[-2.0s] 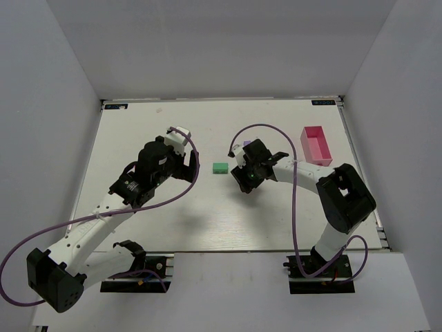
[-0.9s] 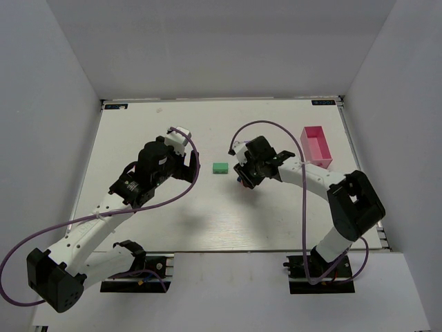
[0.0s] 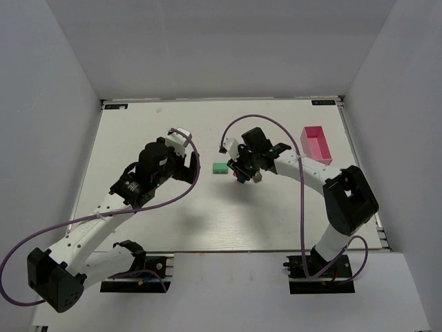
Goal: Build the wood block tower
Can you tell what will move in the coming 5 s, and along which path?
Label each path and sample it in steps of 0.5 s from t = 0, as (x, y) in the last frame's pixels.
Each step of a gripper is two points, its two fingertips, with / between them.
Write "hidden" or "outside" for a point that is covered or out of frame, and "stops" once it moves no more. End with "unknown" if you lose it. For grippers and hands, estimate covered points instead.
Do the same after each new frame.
robot's right gripper: (238, 175)/(241, 169) (237, 170)/(239, 164) (237, 171)/(238, 165) (237, 169)/(237, 162) (239, 171)/(238, 165) (238, 170)/(237, 164) (237, 170)/(236, 164) (236, 172)/(234, 164) (236, 176)/(233, 161) (238, 171)/(235, 153) (252, 165)/(260, 145)

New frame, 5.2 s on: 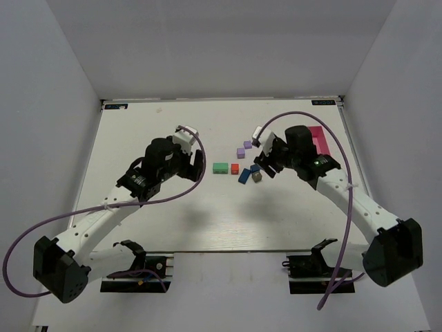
purple cube: (240, 153) (240, 153) (240, 153) (240, 153) hidden hidden (241, 151) (241, 151) hidden (223, 157) (221, 161)
robot's left gripper: (187, 156)/(205, 166) (204, 153)/(214, 159) (228, 138)/(238, 148) (236, 141)/(243, 152) (238, 145)/(243, 156) (238, 148)/(243, 157) (240, 147)/(243, 153) (238, 148)/(241, 153) (226, 144)/(230, 150) (219, 153)/(222, 160) (217, 161)/(219, 168)
robot's right gripper: (258, 166)/(266, 151) (262, 172)/(268, 166) (268, 163)/(272, 160) (269, 166)/(270, 165) (269, 166)/(270, 165) (268, 166)/(270, 165) (268, 166)/(270, 165) (268, 166)/(269, 165) (267, 169)/(268, 168) stops

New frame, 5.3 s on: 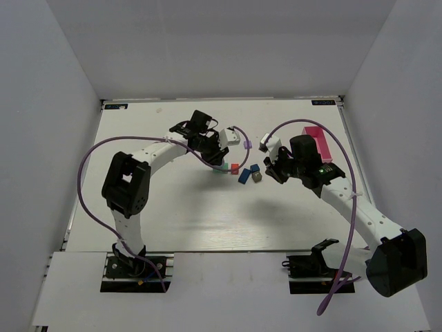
robot's left gripper: (219, 157)/(221, 164) (217, 160)/(219, 166) (218, 160)/(219, 167) (218, 160)/(218, 166) (217, 160)/(218, 166) (217, 160)/(218, 168) (214, 154)/(217, 172) (199, 141)/(210, 159) (180, 154)/(200, 162) (172, 155)/(193, 161) (172, 156)/(193, 161)
robot's right gripper: (266, 172)/(267, 170) (266, 172)/(267, 170) (266, 172)/(267, 171) (266, 172)/(267, 171) (266, 174)/(267, 172) (266, 174)/(267, 172) (266, 175)/(267, 172) (262, 179)/(270, 169) (252, 163)/(263, 153) (243, 147)/(254, 141) (242, 146)/(252, 141)

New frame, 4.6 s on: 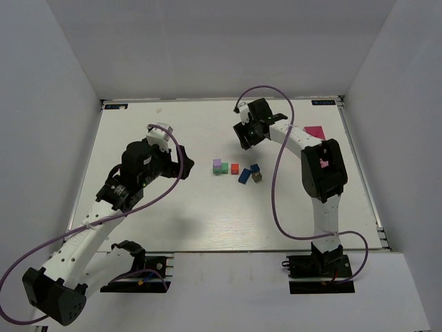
purple cube: hidden (247, 145) hidden hidden hidden (241, 157) (234, 167) (231, 165) (229, 165) hidden hidden
robot's left gripper: (172, 156)/(193, 161) (172, 156)/(193, 161) (173, 156)/(194, 162) (173, 156)/(194, 162) (174, 157)/(195, 163) (182, 145)/(202, 152) (175, 141)/(196, 150) stops
robot's right gripper: (243, 146)/(253, 140) (243, 147)/(252, 142) (244, 148)/(253, 143) (246, 147)/(252, 144) (248, 150)/(253, 145) (242, 163)/(243, 157) (236, 171)/(236, 165) (232, 168)/(231, 161) stops

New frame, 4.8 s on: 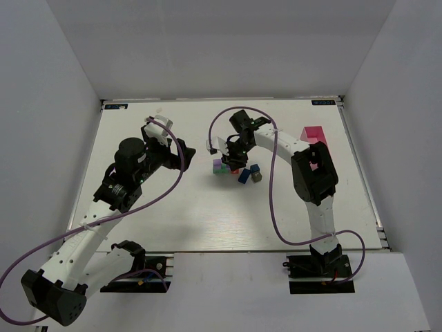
robot's right gripper: (231, 170)/(230, 163) (231, 170)/(230, 164) (231, 170)/(230, 163) (231, 170)/(230, 162) (231, 175)/(229, 158) (234, 171)/(233, 152) (248, 161)/(256, 142) (253, 163)/(262, 155) (251, 164)/(259, 157) (251, 168)/(259, 162) (253, 170)/(258, 166)

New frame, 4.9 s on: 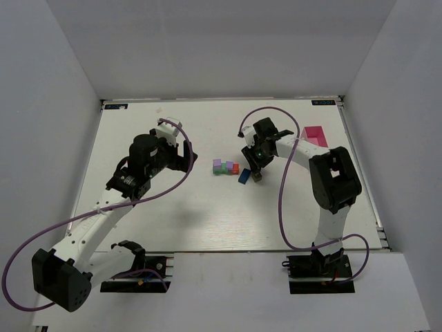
small dark blue cube: (255, 168) hidden hidden hidden (230, 162) (229, 163) (229, 163) (229, 163) hidden hidden (229, 163)
robot's right gripper: (253, 170)/(258, 165) (254, 160)/(259, 155) (241, 154)/(243, 148) (234, 160)/(234, 153) (229, 163)/(228, 157) (228, 166)/(228, 160) (228, 166)/(228, 160) (229, 166)/(228, 160) (229, 170)/(228, 157) (230, 168)/(229, 149) (255, 176)/(262, 154)

